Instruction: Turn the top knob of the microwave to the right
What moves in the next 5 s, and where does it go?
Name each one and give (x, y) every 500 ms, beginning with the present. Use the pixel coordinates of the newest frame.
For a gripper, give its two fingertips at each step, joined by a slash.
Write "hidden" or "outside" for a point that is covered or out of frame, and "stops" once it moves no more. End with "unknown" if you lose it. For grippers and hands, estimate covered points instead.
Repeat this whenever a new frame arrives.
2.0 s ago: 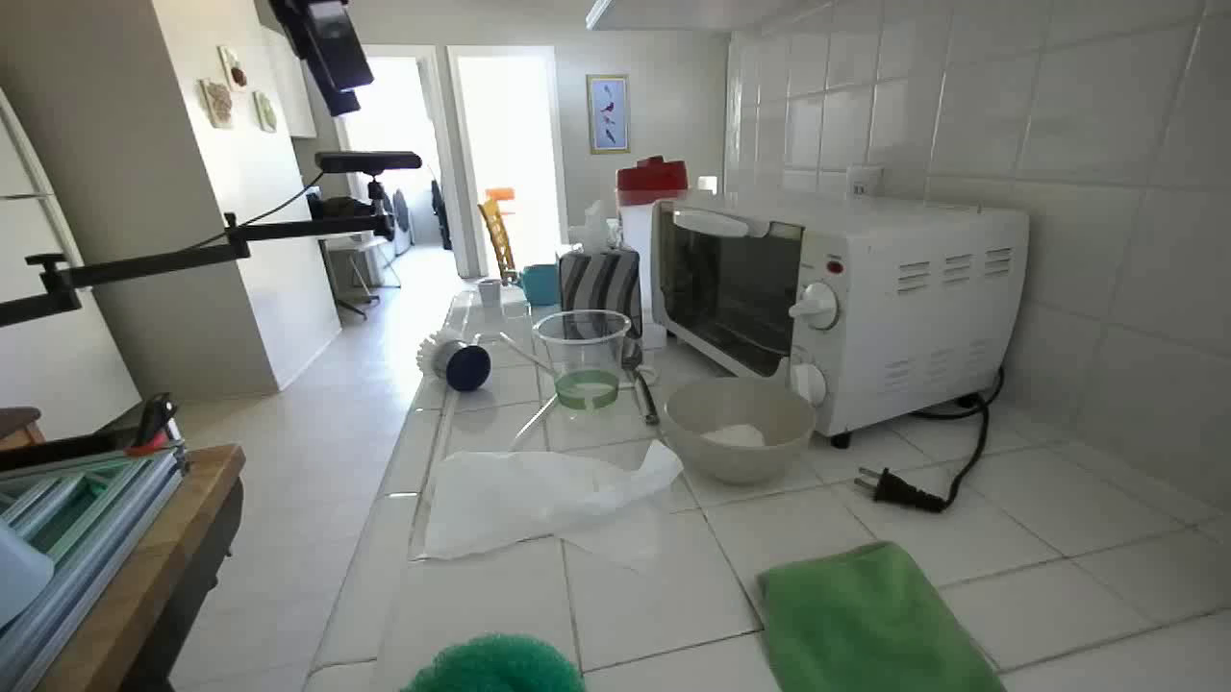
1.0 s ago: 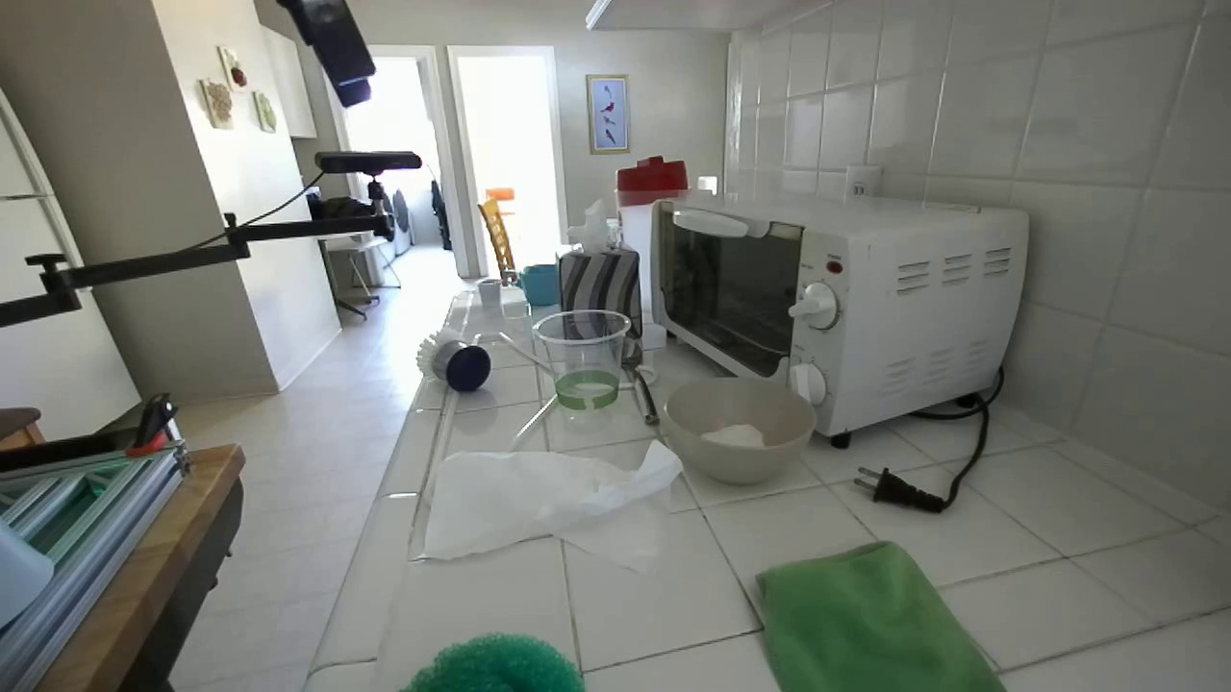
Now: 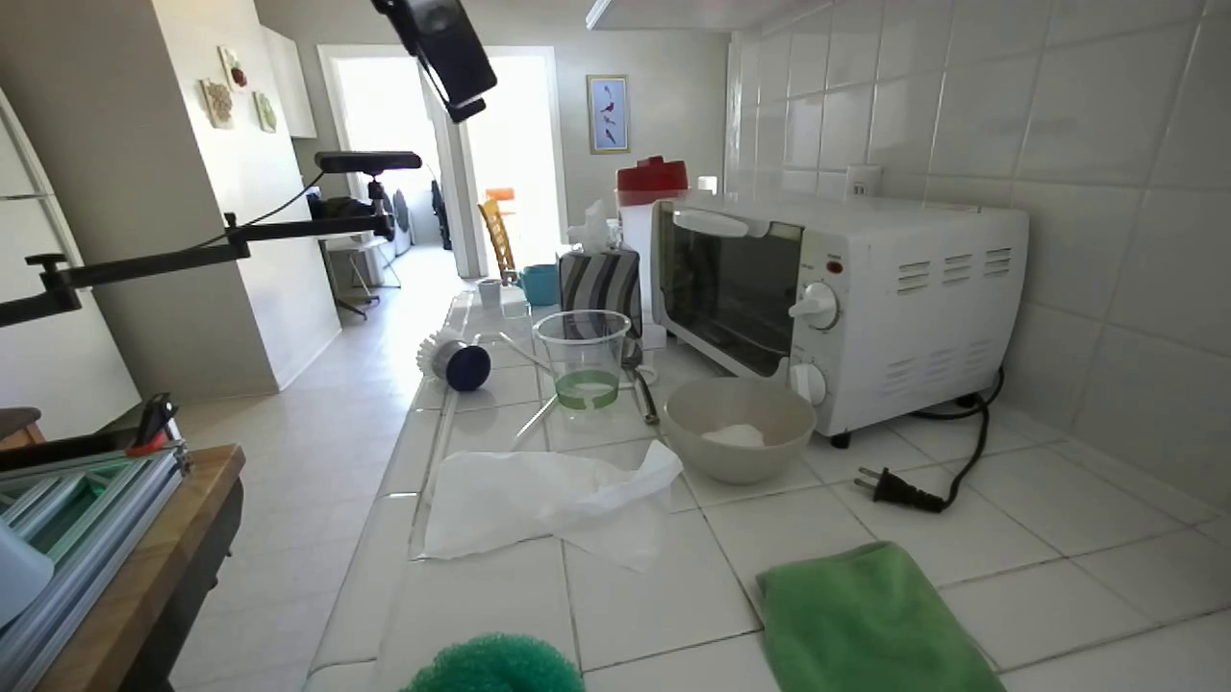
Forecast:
gripper: (478, 96)/(472, 119) (507, 144)/(519, 163) (738, 208)/(646, 207) (780, 232)/(668, 227) (824, 249)/(709, 249) (830, 251)/(714, 251) (841, 272)/(730, 272) (873, 280)/(760, 285) (880, 281)/(771, 289) (879, 292)/(774, 301) (869, 293)/(773, 301)

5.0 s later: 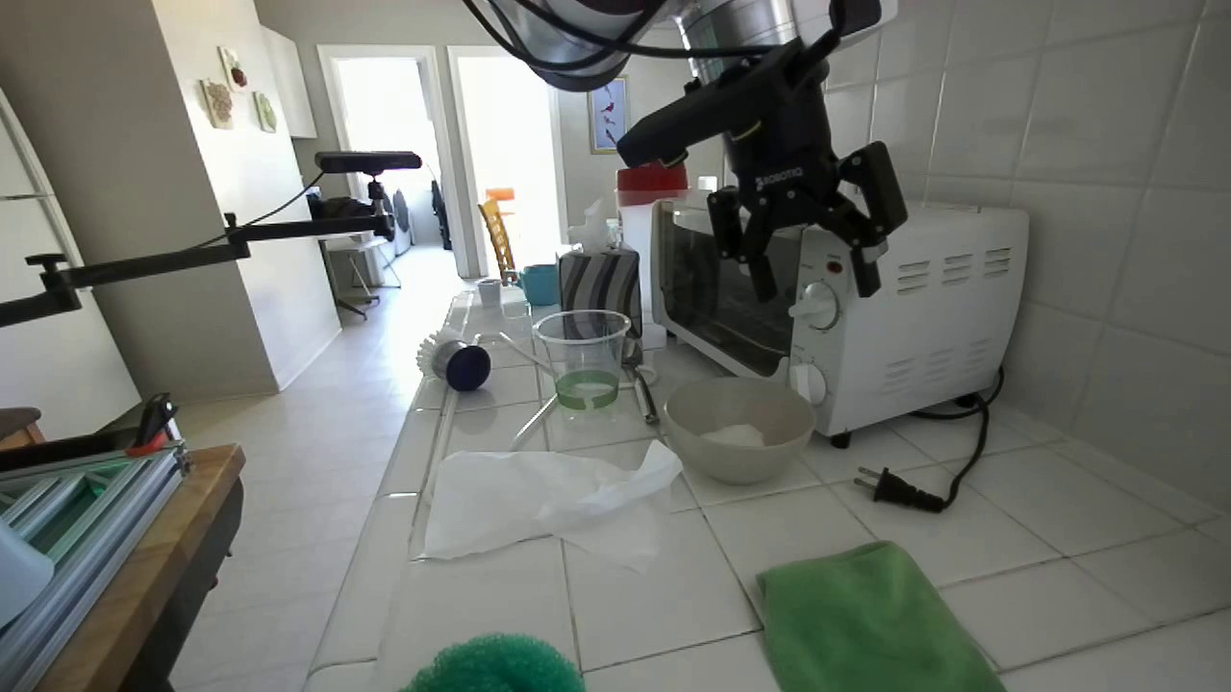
gripper: (869, 293)/(773, 301) (873, 314)/(774, 324) (886, 303)/(787, 317) (874, 313)/(779, 327) (889, 308)/(790, 330) (891, 304)/(793, 336) (883, 292)/(789, 333) (849, 288)/(764, 328) (835, 294)/(755, 332) (853, 295)/(767, 339) (863, 294)/(779, 339)

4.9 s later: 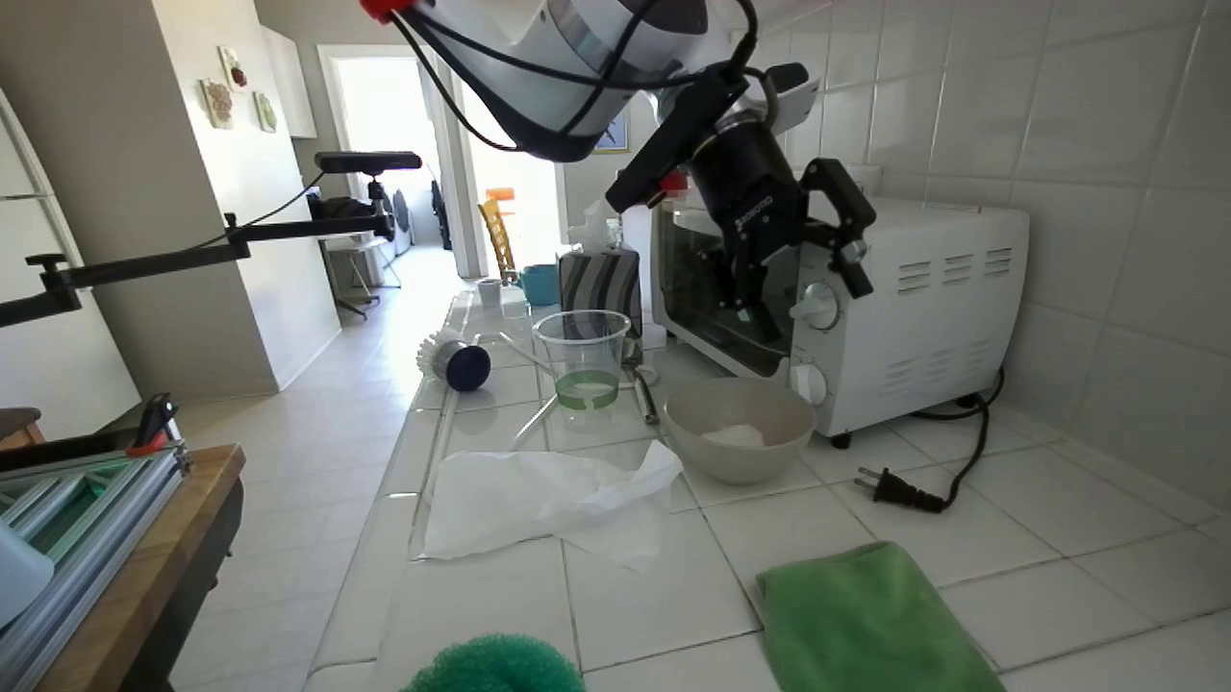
white round control knob: (816, 306) (816, 306) (816, 306) (816, 306) (816, 306) (817, 307) (818, 306) (808, 295) (794, 299) (787, 300) (784, 297)
gripper: (863, 294)/(778, 339) (858, 300)/(785, 339) (851, 311)/(796, 340) (839, 329)/(809, 344) (837, 331)/(812, 344) (836, 337)/(823, 343) (833, 341)/(820, 345) (821, 329)/(809, 330) (797, 338)/(786, 338) stops

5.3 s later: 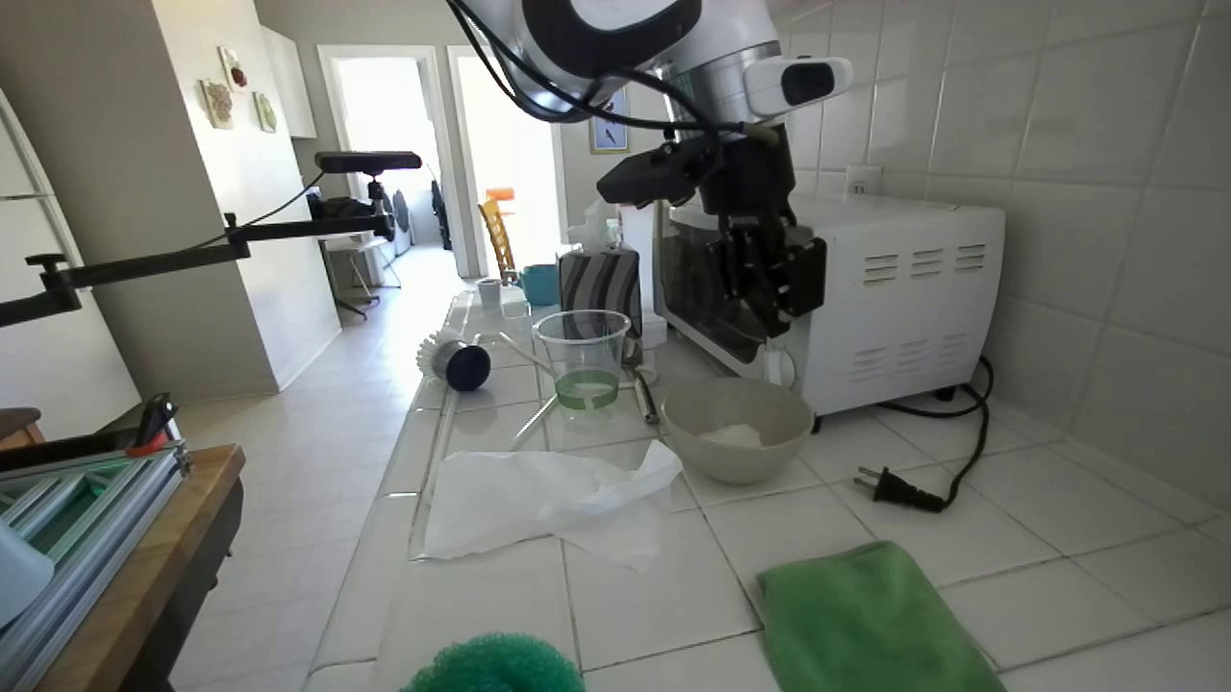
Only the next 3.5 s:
gripper: (783, 342)/(780, 341) (791, 329)/(769, 323) (797, 294)/(742, 282) (692, 260)/(643, 237) (653, 260)/(607, 237) (644, 260)/(611, 237) (614, 265)/(595, 245) (604, 251)/(584, 237)

